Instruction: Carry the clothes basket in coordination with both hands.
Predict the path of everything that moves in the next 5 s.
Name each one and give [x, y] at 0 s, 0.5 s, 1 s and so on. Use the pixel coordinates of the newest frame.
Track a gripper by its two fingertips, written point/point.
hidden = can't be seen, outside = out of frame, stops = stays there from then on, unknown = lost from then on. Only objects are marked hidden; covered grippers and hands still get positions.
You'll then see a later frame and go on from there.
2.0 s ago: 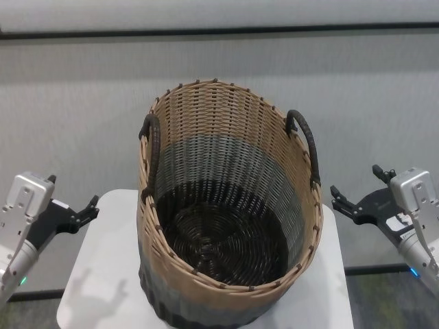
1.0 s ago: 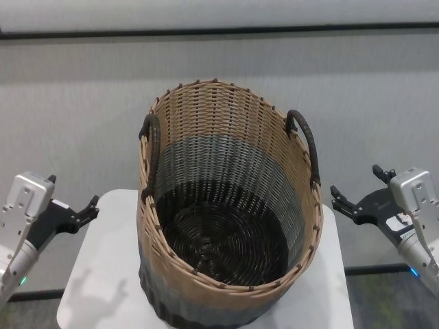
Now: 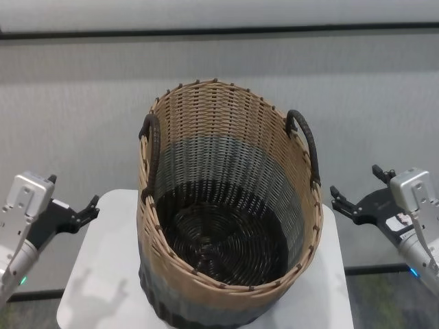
robot's left gripper: [53, 165]/[94, 185] [49, 145]/[93, 167] [63, 121]/[108, 146] [94, 118]/[137, 146] [118, 135]/[158, 164] [124, 142]/[163, 165] [125, 142]/[164, 160] [128, 140]/[167, 156] [126, 140]/[166, 156] [125, 138]/[165, 154] [125, 137]/[165, 153]
robot's right gripper: [330, 196]/[368, 177] [327, 215]/[362, 196] [323, 225]/[357, 205] [320, 226]/[353, 205] [317, 225]/[349, 203] [315, 225]/[346, 202] [313, 225]/[345, 201] [313, 224]/[344, 201] [314, 223]/[345, 200] [317, 220]/[349, 197] [337, 199]/[373, 176]

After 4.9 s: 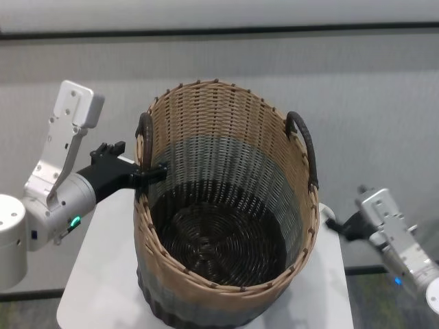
robot's right gripper: [332, 204]/[367, 182] [354, 176]/[396, 152] [358, 164]/[405, 139] [361, 155]/[409, 129] [341, 164]/[381, 138] [316, 177]/[345, 156] [294, 185]/[322, 165] [282, 176]/[311, 156] [277, 166]/[307, 145] [277, 158]/[307, 138] [278, 155]/[305, 138]

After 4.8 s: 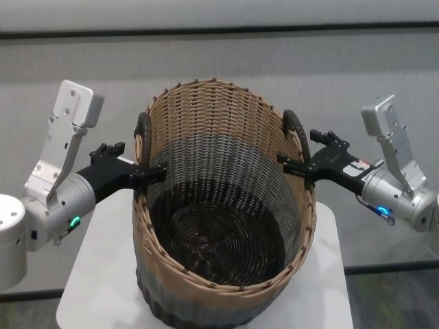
woven clothes basket: [221, 204] [221, 204] [221, 203] [220, 202] [219, 202] [219, 202] [224, 202] [232, 186] [241, 163] [247, 153] [248, 149]
robot's left gripper: [124, 138]/[165, 154] [125, 138]/[164, 153] [130, 139]/[160, 151] [137, 143]/[152, 149] [141, 146]/[145, 147] [143, 146]/[144, 146] [147, 135]/[148, 135] [148, 106]/[150, 107] [146, 88]/[148, 88] [144, 80]/[146, 80] [142, 77]/[143, 77]
robot's right gripper: [277, 156]/[306, 137] [281, 154]/[302, 140] [287, 151]/[298, 144] [293, 150]/[296, 148] [295, 149]/[296, 149] [295, 149]/[296, 148] [301, 139]/[302, 139] [318, 114]/[319, 113] [338, 89]/[340, 88] [350, 72]/[351, 72] [354, 66]/[356, 65]

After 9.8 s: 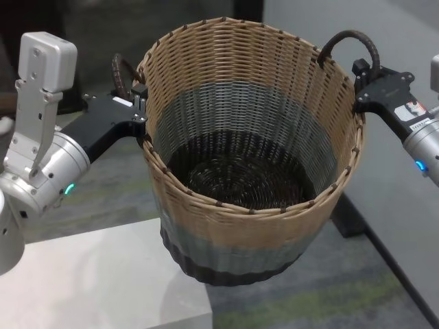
woven clothes basket: [247, 148] [247, 149] [247, 149] [247, 149] [246, 151] [233, 166] [193, 178] [167, 187] [155, 192] [144, 197] [141, 198]
robot's left gripper: [141, 77]/[142, 78] [141, 77]/[142, 78] [141, 77]/[142, 78] [141, 77]/[143, 78] [142, 80]/[143, 81] [121, 84]/[123, 84] [78, 88]/[79, 88] [45, 97]/[47, 98] [35, 108]/[36, 109] [28, 118]/[29, 119] [22, 124]/[23, 124]
robot's right gripper: [354, 65]/[356, 64] [354, 65]/[356, 64] [354, 65]/[356, 64] [354, 65]/[356, 64] [348, 67]/[350, 66] [324, 80]/[325, 79] [288, 101]/[289, 101] [258, 113]/[259, 112] [238, 118]/[239, 117] [222, 124]/[224, 123] [210, 130]/[211, 129]

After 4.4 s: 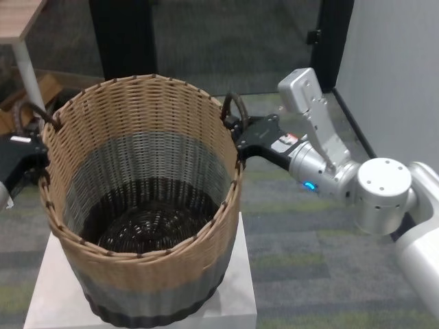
woven clothes basket: [144, 197] [141, 198] [138, 200] [139, 206] [140, 211] [139, 210] [139, 209] [139, 210] [132, 212] [121, 213] [117, 214]
robot's left gripper: [29, 118]/[30, 118] [22, 124]/[23, 124] [24, 127]/[25, 128] [26, 138]/[28, 139] [26, 145]/[27, 145] [26, 144]/[27, 144] [26, 143]/[27, 143] [26, 143]/[27, 143] [26, 143]/[27, 143] [25, 142]/[29, 143] [19, 141]/[37, 142]
robot's right gripper: [224, 124]/[225, 123] [211, 130]/[212, 129] [207, 131]/[208, 130] [207, 131]/[208, 130] [208, 132]/[209, 131] [208, 131]/[209, 131] [208, 131]/[209, 130] [207, 132]/[209, 130] [202, 134]/[211, 126] [196, 138]/[216, 122] [192, 141]/[220, 119]

